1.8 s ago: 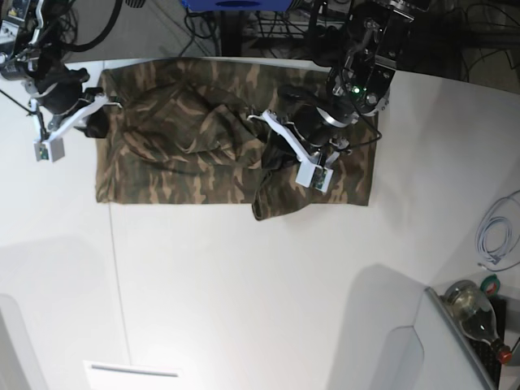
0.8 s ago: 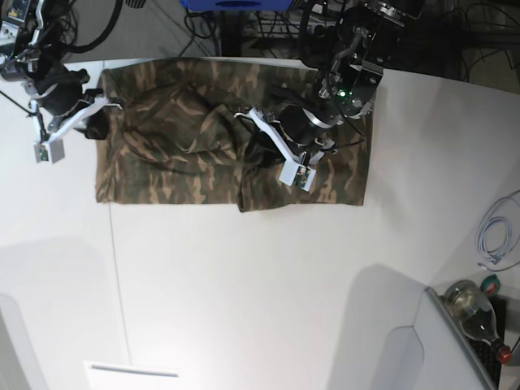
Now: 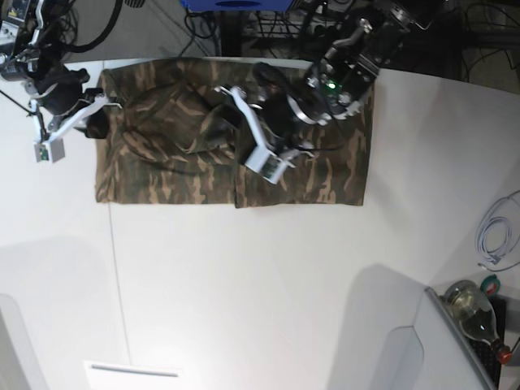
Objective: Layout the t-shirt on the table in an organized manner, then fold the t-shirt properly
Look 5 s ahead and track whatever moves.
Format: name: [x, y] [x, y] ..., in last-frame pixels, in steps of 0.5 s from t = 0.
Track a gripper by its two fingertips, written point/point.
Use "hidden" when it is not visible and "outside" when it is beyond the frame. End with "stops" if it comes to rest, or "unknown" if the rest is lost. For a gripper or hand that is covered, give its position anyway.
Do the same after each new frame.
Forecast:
camouflage t-shirt: [233, 134] [233, 134] [233, 134] [233, 134] [233, 134] [233, 134] [221, 131] [211, 137] stops
robot's left gripper: [240, 161]/[212, 142] [251, 179]/[251, 179] [267, 142]/[266, 142] [303, 144]/[303, 144] [410, 144]/[410, 144] [378, 147]/[378, 147] [342, 147]/[342, 147] [295, 145]/[295, 145] [266, 145]/[266, 145] [285, 140]/[285, 140] [301, 150]/[301, 150]
robot's right gripper: [100, 141]/[98, 141] [100, 141]/[98, 141] [99, 141]/[98, 141] [67, 147]/[60, 145] [87, 144]/[61, 132] [138, 138]/[115, 133] [137, 137]/[132, 136] [150, 154]/[148, 155] [197, 160]/[195, 160] [172, 170]/[170, 170] [181, 165]/[179, 165]

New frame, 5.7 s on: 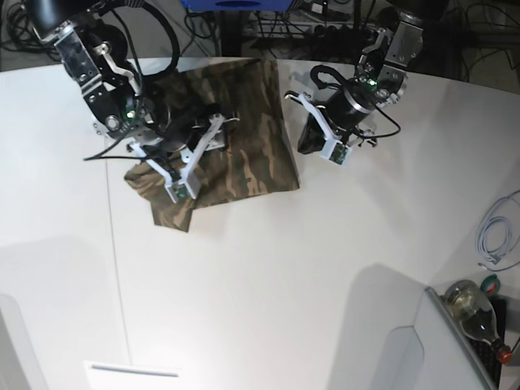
camouflage t-shirt: [214, 136] [217, 136] [217, 136] [217, 136] [217, 136] [217, 136] [217, 136] [217, 136] [215, 138] [209, 144] [222, 149]
robot's left gripper: [305, 152]/[305, 152] [365, 161]/[365, 161] [407, 150]/[407, 150] [428, 136]/[428, 136] [425, 138]/[425, 138] [426, 137]/[426, 137] [401, 135]/[401, 135] [350, 165]/[349, 165] [287, 136]/[255, 122] [264, 153]/[240, 146] [276, 186]/[272, 182]
robot's right gripper: [224, 152]/[196, 158] [277, 114]/[250, 125] [234, 132]/[206, 134] [145, 173]/[144, 173] [264, 187]/[264, 187] [231, 107]/[231, 107] [232, 84]/[231, 84] [210, 106]/[210, 106] [179, 111]/[179, 111] [174, 110]/[173, 110] [117, 128]/[117, 128]

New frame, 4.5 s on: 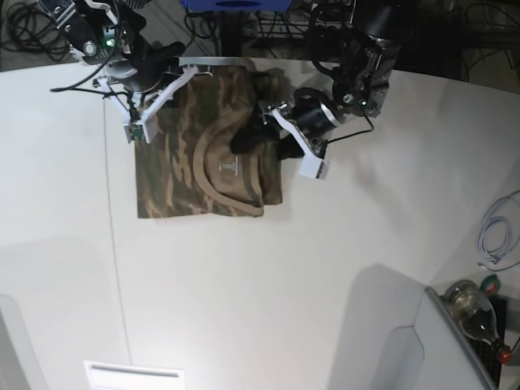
camouflage t-shirt: [209, 144] [222, 149] [229, 147] [219, 137] [216, 139] [217, 144] stops
robot's left gripper: [264, 153]/[240, 146] [276, 186]/[272, 182] [244, 187]/[245, 180] [211, 174]/[212, 167] [210, 182]/[213, 173] [189, 254]/[200, 204] [250, 201]/[250, 201] [286, 140]/[286, 140] [415, 136]/[415, 136] [417, 112]/[417, 112] [418, 115]/[418, 115]
robot's right gripper: [174, 110]/[173, 110] [117, 128]/[117, 128] [107, 122]/[107, 122] [116, 112]/[116, 112] [115, 113]/[115, 113] [116, 113]/[116, 113] [165, 117]/[165, 116] [190, 115]/[190, 115] [248, 189]/[212, 209] [268, 182]/[237, 209] [256, 191]/[254, 193]

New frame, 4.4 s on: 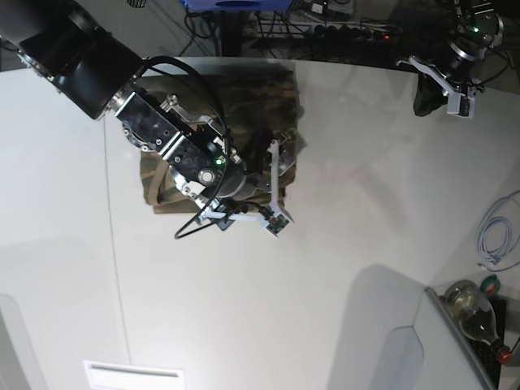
camouflage t-shirt: [217, 144] [216, 145] [215, 147] [214, 148] [213, 150] [211, 152] [204, 153] [193, 152] stops
robot's left gripper: [419, 114]/[418, 114] [418, 114]/[417, 114] [418, 116]/[418, 116] [418, 116]/[418, 116] [387, 159]/[387, 159] [287, 189]/[287, 189] [263, 148]/[262, 148] [242, 127]/[242, 127] [256, 121]/[256, 121] [304, 150]/[304, 150] [272, 140]/[272, 140]
robot's right gripper: [280, 182]/[248, 209] [259, 187]/[248, 196] [261, 198]/[259, 199] [236, 209]/[234, 209] [226, 202]/[224, 203] [225, 212]/[223, 213] [210, 218]/[208, 219] [206, 212]/[204, 212] [206, 202]/[204, 203] [151, 233]/[114, 230] [132, 191]/[129, 191]

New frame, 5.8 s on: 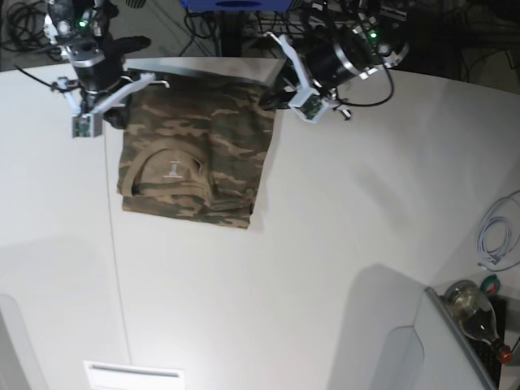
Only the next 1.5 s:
robot's left gripper: [268, 107]/[268, 107] outside outside outside
robot's right gripper: [121, 130]/[120, 130] outside outside outside

